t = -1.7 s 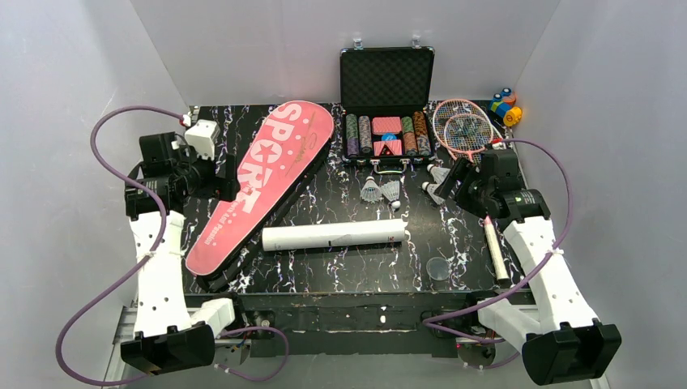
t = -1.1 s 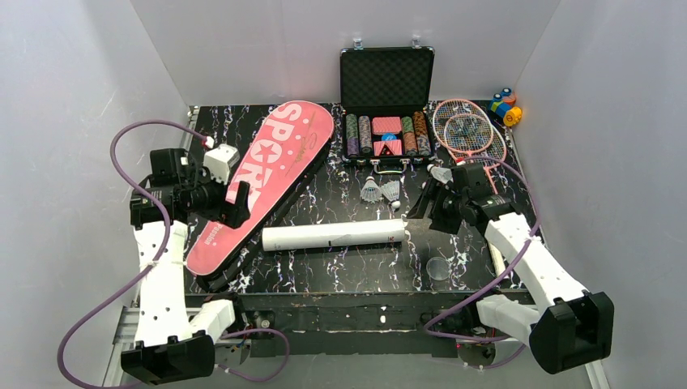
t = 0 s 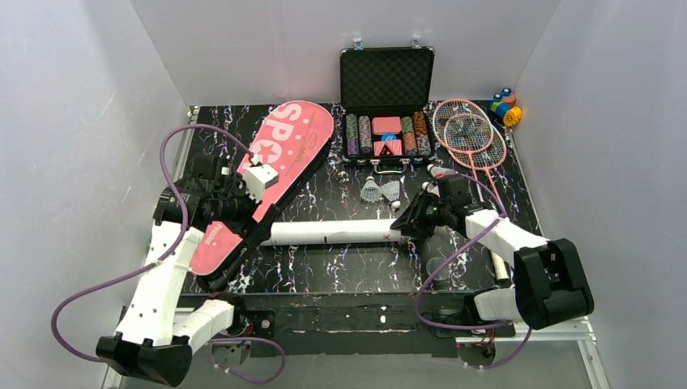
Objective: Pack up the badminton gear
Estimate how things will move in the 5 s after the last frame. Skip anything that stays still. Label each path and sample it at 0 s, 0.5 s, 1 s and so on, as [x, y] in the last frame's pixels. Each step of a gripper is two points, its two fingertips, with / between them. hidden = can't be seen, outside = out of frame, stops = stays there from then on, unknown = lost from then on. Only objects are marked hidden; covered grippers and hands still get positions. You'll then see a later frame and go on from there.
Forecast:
white shuttlecock tube: [334, 232] [332, 234] [330, 236] [324, 237] [313, 238] [310, 240] [311, 240] [309, 239] [300, 239] [280, 244] [264, 252]
robot's left gripper: [245, 215]/[269, 237] [262, 216]/[282, 240] [263, 216]/[281, 242] [266, 216]/[282, 243] [279, 213]/[289, 245] [305, 220]/[308, 253] [313, 228]/[315, 259] [317, 238]/[317, 258] [302, 228]/[305, 250] [272, 232]/[277, 256] [258, 241]/[263, 264]
robot's right gripper: [392, 226]/[398, 232] [390, 228]/[392, 230] [386, 232]/[393, 241] [383, 232]/[383, 233] [370, 220]/[370, 220] [362, 227]/[362, 227] [360, 228]/[360, 228] [360, 227]/[360, 227] [377, 199]/[391, 199] [385, 170]/[408, 184] [357, 180]/[376, 195]

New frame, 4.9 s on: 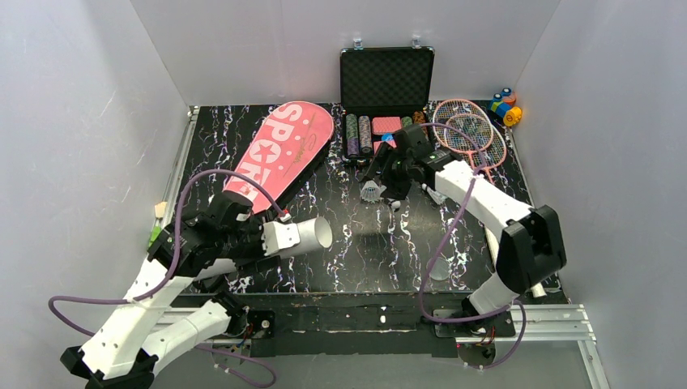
white shuttlecock: [370, 190] [370, 190] [370, 190] [372, 189] [375, 191] [365, 214] [349, 245] [331, 240] [326, 238] [325, 235] [326, 227]
white shuttlecock: [392, 193] [392, 193] [392, 193] [398, 195] [415, 205] [418, 215] hidden [418, 215] [418, 215] hidden hidden
robot's right gripper: [361, 179]/[381, 194] [356, 188]/[371, 202] [364, 180]/[374, 191] [370, 182]/[373, 185] [373, 182]/[373, 182] [377, 225]/[377, 225] [359, 248]/[359, 248] [339, 244]/[339, 244] [321, 237]/[329, 232] [342, 239]/[353, 232] [335, 232]/[349, 228]

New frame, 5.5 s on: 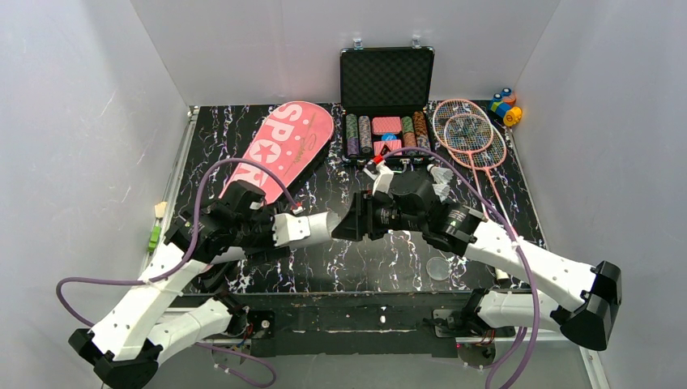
white shuttlecock: hidden hidden [418, 215] [418, 215] [418, 215] [418, 218] [390, 216] [362, 218] [345, 225] [333, 229] [333, 228]
robot's right gripper: [332, 233]/[346, 231] [320, 232]/[334, 231] [372, 197]/[389, 201] [420, 197]/[439, 213] [420, 200]/[438, 215] [419, 209]/[421, 211] [389, 205]/[389, 205] [359, 216]/[359, 216] [340, 215]/[340, 215] [322, 219]/[337, 220] [348, 216]/[364, 217]

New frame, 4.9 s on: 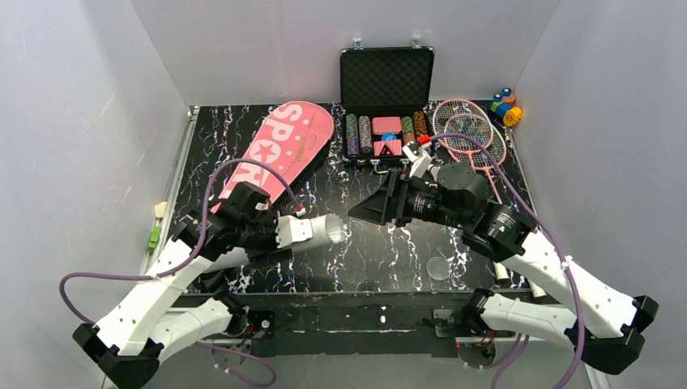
white shuttlecock: hidden hidden [435, 191] [435, 191] hidden [435, 192] [437, 192] [438, 193] [407, 202] [373, 217] [352, 226]
robot's right gripper: [349, 211]/[363, 212] [339, 227]/[358, 229] [326, 235]/[346, 235] [343, 213]/[362, 216] [425, 192]/[446, 208] [438, 190]/[454, 206] [433, 184]/[443, 195] [434, 183]/[434, 183] [400, 199]/[400, 199] [366, 228]/[366, 228] [343, 226]/[343, 226]

